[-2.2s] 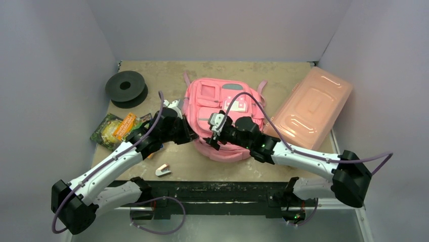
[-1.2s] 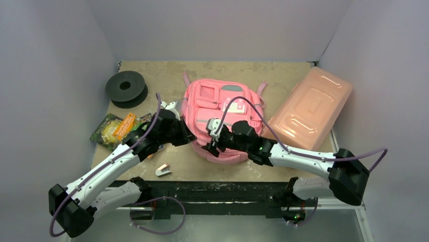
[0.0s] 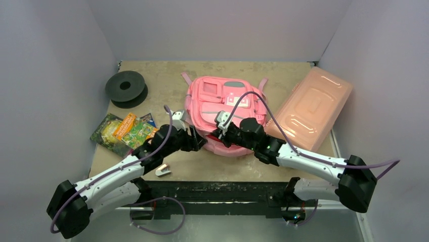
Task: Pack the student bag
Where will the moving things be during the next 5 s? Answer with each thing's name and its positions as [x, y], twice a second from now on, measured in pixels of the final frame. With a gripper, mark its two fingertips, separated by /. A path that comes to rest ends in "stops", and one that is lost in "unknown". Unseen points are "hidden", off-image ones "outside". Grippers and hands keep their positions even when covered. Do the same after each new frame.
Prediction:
pink backpack: [226, 116] [225, 117] [227, 116] [227, 117] [227, 119] [227, 119] [225, 118] [224, 116] [223, 103] [231, 95] [233, 94]
robot's left gripper: [197, 139]/[206, 140] [206, 137]/[211, 140] [208, 137]/[210, 138] [211, 138]/[213, 140] [211, 140]/[214, 142] [212, 142]/[212, 143] [192, 133]/[192, 133] [188, 116]/[188, 116] [158, 120]/[175, 115] [144, 143]/[161, 138] [140, 143]/[158, 143]
robot's right gripper: [210, 134]/[210, 134] [211, 136]/[211, 136] [215, 131]/[215, 131] [216, 132]/[216, 132] [216, 132]/[216, 132] [216, 131]/[216, 131] [217, 130]/[217, 130] [215, 126]/[215, 126] [205, 101]/[205, 101] [206, 105]/[216, 98] [164, 125]/[174, 117]

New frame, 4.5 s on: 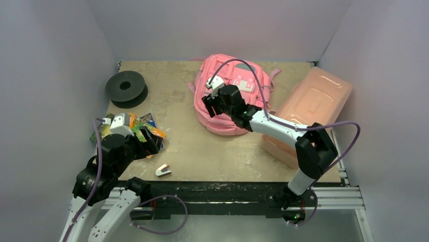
orange and green book: [139, 135] [139, 135] [139, 135] [139, 134] [144, 136] [153, 104] [153, 100] [153, 100] [147, 115] [152, 139] [157, 143]
robot's left gripper: [144, 143]/[161, 139] [140, 143]/[157, 144] [143, 149]/[159, 151] [144, 152]/[158, 154] [147, 155]/[161, 154] [167, 142]/[174, 134] [164, 120]/[168, 112] [155, 112]/[155, 108] [150, 127]/[151, 126] [151, 150]/[154, 149] [157, 154]/[159, 154]
robot's right gripper: [206, 106]/[216, 98] [163, 127]/[172, 120] [162, 144]/[169, 144] [156, 137]/[161, 138] [163, 138]/[164, 139] [170, 113]/[170, 115] [168, 114]/[168, 116] [167, 115]/[167, 118] [177, 123]/[192, 121] [213, 128]/[222, 116] [210, 121]/[218, 111]

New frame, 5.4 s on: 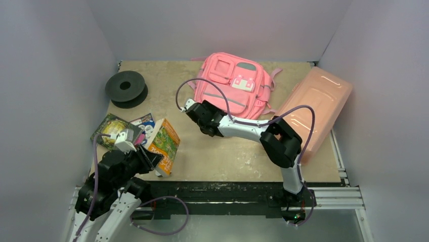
pink backpack: [234, 93] [236, 89] [228, 100] [224, 106] [221, 111] [222, 110] [223, 110] [221, 113] [220, 113] [220, 109] [221, 108]
orange and green book: [162, 146] [171, 146] [201, 133] [208, 123] [215, 115] hidden hidden hidden [212, 112] hidden [219, 105]
robot's left gripper: [159, 156]/[162, 155] [167, 155]/[169, 154] [194, 139]/[195, 138] [204, 125]/[204, 123] [216, 117]/[216, 115] [221, 99]/[221, 97] [219, 100]/[220, 98] [213, 112]/[218, 101] [207, 116]/[208, 114] [214, 106]/[214, 106] [212, 126]/[217, 115]
robot's right gripper: [213, 118]/[219, 109] [217, 111]/[217, 111] [212, 101]/[212, 101] [205, 99]/[205, 99] [203, 98]/[203, 98] [203, 98]/[203, 98] [206, 98]/[206, 98] [212, 91]/[212, 91] stops

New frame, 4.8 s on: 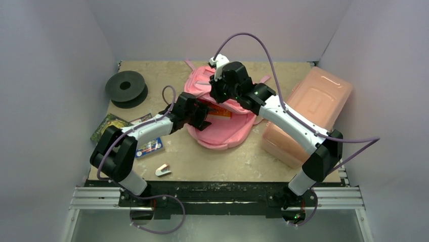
dark green and gold book: [115, 134] [115, 134] [115, 134] [115, 134] [115, 134] [119, 134] [142, 127] [169, 120] [190, 128] [195, 143] [197, 146]
robot's left gripper: [211, 122]/[216, 111] [197, 128]/[204, 119] [145, 138]/[155, 135] [137, 151]/[149, 147] [136, 155]/[147, 151] [135, 157]/[146, 153] [144, 156]/[155, 150] [162, 145]/[172, 139] [139, 125]/[157, 125] [166, 136]/[178, 143] [182, 148]/[182, 148]
robot's right gripper: [211, 93]/[211, 93] [214, 94]/[214, 94] [184, 132]/[195, 123] [143, 125]/[153, 126] [136, 128]/[143, 130] [137, 132]/[138, 133] [167, 119]/[167, 119] [197, 114]/[197, 114] [217, 115]/[217, 115] [225, 124]/[225, 124] [224, 120]/[224, 120]

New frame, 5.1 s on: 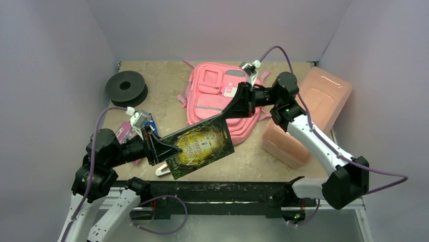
pink backpack: [225, 104] [225, 104] [225, 103] [224, 102] [223, 107] [221, 112] stops
dark green and gold book: [198, 146] [167, 140] [160, 145] [169, 148] [190, 141] [205, 129] [210, 114] [212, 113] [212, 114] hidden hidden
robot's left gripper: [180, 147]/[181, 148] [158, 144]/[159, 144] [146, 151]/[147, 150] [161, 151]/[162, 150] [183, 146]/[183, 145] [193, 131]/[194, 130] [205, 109]/[206, 108] [200, 124]/[206, 110] [190, 135]/[199, 125] [134, 148]/[145, 146] [125, 157]/[138, 153]
robot's right gripper: [221, 116]/[221, 116] [205, 110]/[218, 105] [203, 138]/[213, 125] [210, 128]/[210, 128] [211, 101]/[211, 101] [201, 99]/[201, 99] [199, 102]/[199, 102] [200, 102]/[200, 102] [203, 104]/[203, 104] [177, 129]/[189, 122] [148, 144]/[158, 147]

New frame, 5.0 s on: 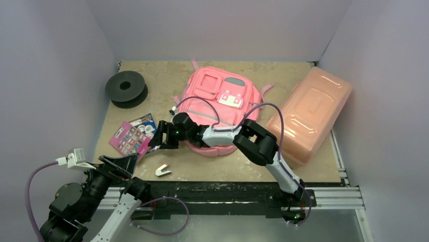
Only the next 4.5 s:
thin pink book: [131, 141] [129, 142] [128, 143] [155, 107] [172, 117] [175, 121] [171, 126] [150, 143] [153, 149] [156, 152]
robot's left gripper: [125, 158]/[138, 153] [125, 159]/[137, 154] [125, 159]/[137, 155] [135, 155]/[150, 151] [170, 128]/[187, 138] [184, 116]/[191, 122] [172, 123]/[172, 123] [142, 138]/[142, 138] [146, 143]/[146, 143] [149, 145]/[149, 145]
robot's right gripper: [149, 145]/[159, 148] [142, 141]/[152, 145] [146, 141]/[146, 141] [172, 108]/[172, 108] [188, 110]/[188, 110] [191, 117]/[191, 117] [197, 105]/[207, 112] [190, 142]/[202, 127] [198, 147]/[203, 138] [195, 141]/[201, 133]

